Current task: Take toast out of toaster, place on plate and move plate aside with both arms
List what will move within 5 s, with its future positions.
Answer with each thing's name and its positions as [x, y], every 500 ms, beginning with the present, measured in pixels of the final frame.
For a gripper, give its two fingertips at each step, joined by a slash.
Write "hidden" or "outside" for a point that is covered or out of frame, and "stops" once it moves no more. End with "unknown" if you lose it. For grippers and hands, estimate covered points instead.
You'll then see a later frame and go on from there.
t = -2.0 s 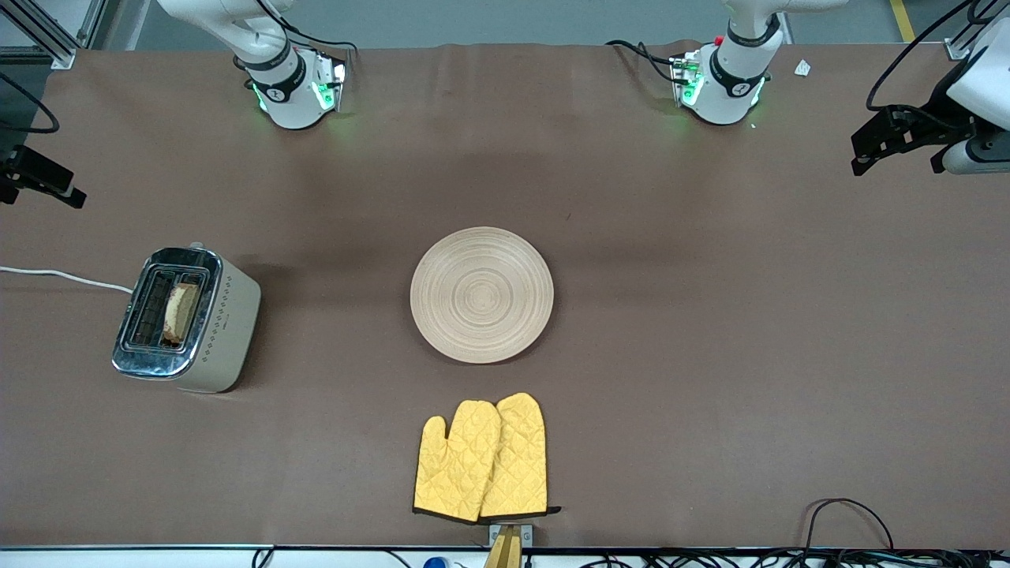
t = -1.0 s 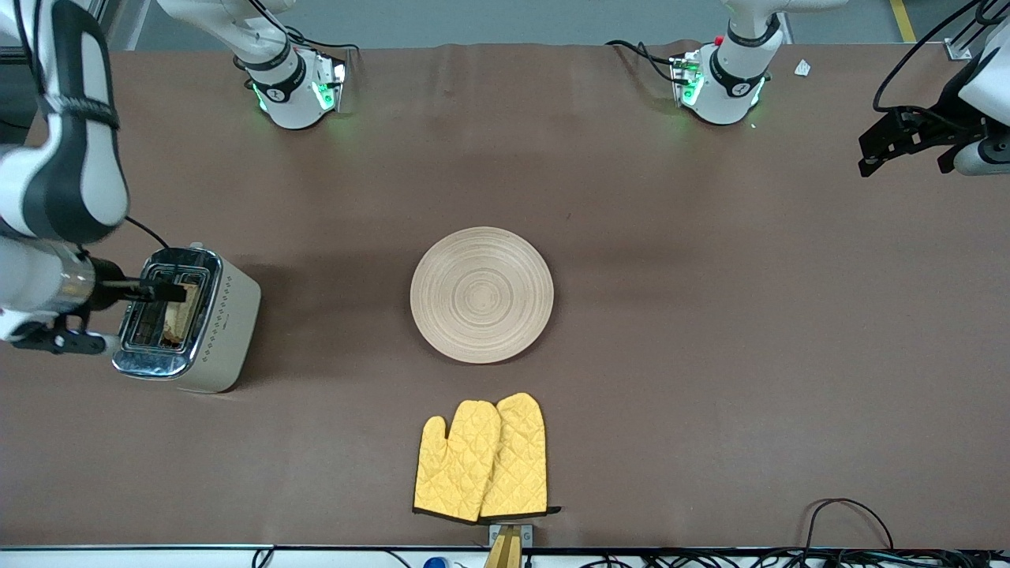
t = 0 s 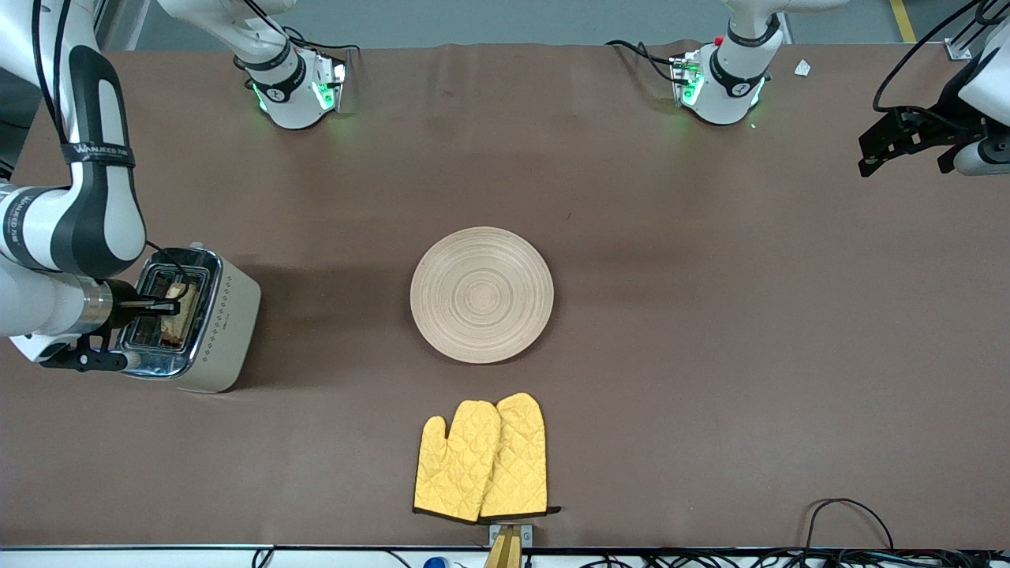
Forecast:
slice of toast: [186, 314] [176, 314] [244, 301] [340, 295] [420, 287] [447, 281] [447, 288] [421, 290] stops
robot's left gripper: [864, 171]/[936, 168] [864, 171]/[936, 168] [864, 171]/[936, 168] [865, 171]/[937, 168] [865, 171]/[937, 168] [866, 172]/[938, 168] [863, 171]/[934, 168] [854, 170]/[924, 168] [841, 171]/[911, 172] [783, 196]/[839, 206] [709, 234]/[754, 246]
robot's right gripper: [166, 306]/[177, 307] [158, 305]/[163, 305] [222, 286]/[226, 285] [335, 291]/[338, 290] [408, 279]/[411, 278] [430, 276]/[433, 277] [419, 288]/[430, 287] [359, 307]/[396, 302] [302, 314]/[344, 307] [194, 312]/[243, 306] [93, 272]/[152, 267]

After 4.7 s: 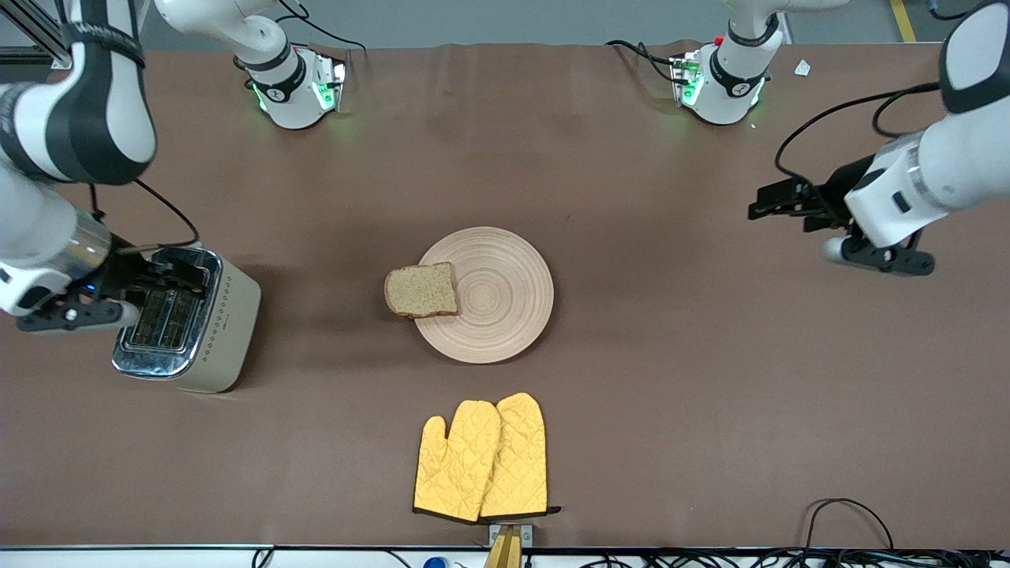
slice of toast: [421, 290] [421, 290] [421, 290] [421, 290] [421, 290] [421, 290] [438, 254] [455, 247] [472, 256] [534, 282] [611, 300]
round wooden plate: [481, 293] [481, 293] [481, 293] [481, 293] [481, 293] [481, 293] [490, 289] [507, 287] [525, 294] [590, 314] [669, 324]
robot's left gripper: [752, 212]/[803, 224] [669, 251]/[711, 264] [578, 281]/[610, 294] [550, 290]/[566, 301] [546, 293]/[557, 302] [542, 296]/[546, 300] [551, 298]/[552, 300] [574, 300]/[575, 302] [589, 302]/[590, 304] [658, 320]/[658, 321] [739, 320]/[738, 321]
robot's right gripper: [150, 301]/[204, 294] [51, 253]/[111, 250] [10, 215]/[73, 216] [4, 211]/[67, 212] [4, 207]/[67, 209] [6, 206]/[72, 207] [10, 206]/[76, 207] stops

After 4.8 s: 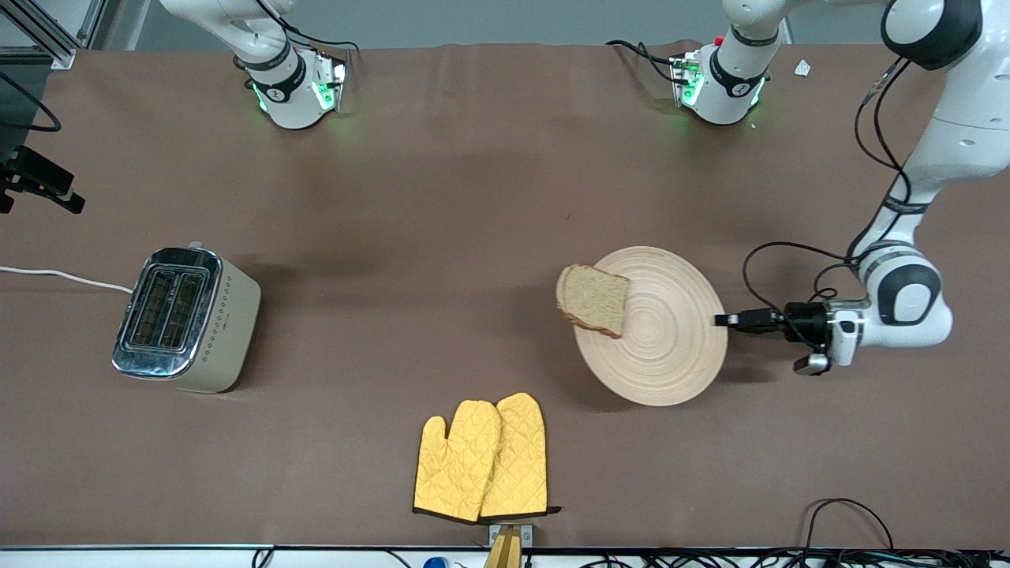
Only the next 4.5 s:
slice of toast: [593, 300] [653, 300] [672, 303] [678, 305] stops
round wooden plate: [650, 325] [711, 321] [732, 321] stops
robot's left gripper: [714, 321]/[714, 322] [778, 313]/[777, 314] [799, 310]/[799, 311] [802, 313]/[803, 314] [805, 312]/[807, 316] [833, 316]/[838, 323] [847, 308]/[863, 314] [817, 265]/[861, 271] [800, 246]/[863, 252] [802, 188]/[871, 193]

